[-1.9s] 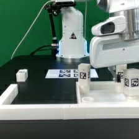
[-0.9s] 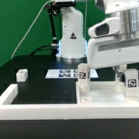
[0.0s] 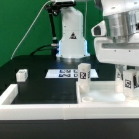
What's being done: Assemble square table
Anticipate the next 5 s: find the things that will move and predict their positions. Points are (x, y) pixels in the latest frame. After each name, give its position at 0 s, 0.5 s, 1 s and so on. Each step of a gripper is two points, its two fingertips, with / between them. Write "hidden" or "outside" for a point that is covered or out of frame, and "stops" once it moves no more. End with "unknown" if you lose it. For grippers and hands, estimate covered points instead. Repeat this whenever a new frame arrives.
gripper: (127, 81)/(136, 82) (124, 80)/outside (120, 81)/outside (119, 82)/outside (120, 83)/outside (126, 82)/(137, 80) (125, 81)/(137, 81) (126, 81)/(136, 83) (123, 80)/outside (119, 81)/outside (123, 81)/outside

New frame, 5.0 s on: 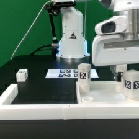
gripper: (123, 81)/outside (122, 84)/outside (127, 83)/(138, 81) (126, 82)/(138, 81) (127, 82)/(138, 83) (127, 81)/(138, 84) (121, 81)/outside (120, 82)/outside (122, 82)/outside (127, 82)/(138, 80) (126, 81)/(138, 81)

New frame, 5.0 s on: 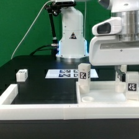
gripper: (126, 81)/(138, 81) (128, 81)/outside (128, 80)/outside (123, 80)/outside (118, 83)/outside (119, 84)/outside (126, 83)/(136, 81) (125, 83)/(137, 82) (128, 82)/outside (129, 82)/(138, 85) (122, 82)/outside

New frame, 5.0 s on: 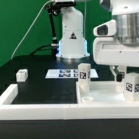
gripper: (122, 82)/outside (122, 82)/outside (124, 83)/outside (128, 82)/outside (128, 82)/outside (128, 81)/outside (129, 81)/(137, 84) (123, 80)/outside (122, 82)/outside (121, 83)/outside (128, 83)/(138, 82)

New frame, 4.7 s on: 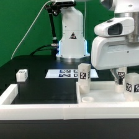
white table leg: (133, 87) (133, 87) (131, 87) (130, 87) stops
gripper: (122, 84)/outside (128, 83)/(138, 82) (126, 83)/(138, 83) (120, 82)/(138, 84) (111, 65)/(138, 65) (97, 54)/(124, 53) (89, 54)/(115, 53) (49, 55)/(73, 54) (49, 56)/(72, 54) (31, 62)/(53, 62) (10, 62)/(30, 62)

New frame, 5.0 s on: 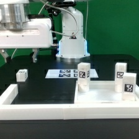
gripper: (10, 62)/(30, 62) (1, 64)/(20, 65) (2, 67)/(20, 68) (2, 68)/(21, 68) (5, 71)/(24, 70) (11, 74)/(30, 73) (14, 73)/(31, 72) (15, 74)/(32, 72) (14, 75)/(30, 73) (15, 76)/(32, 74) (20, 75)/(27, 75)

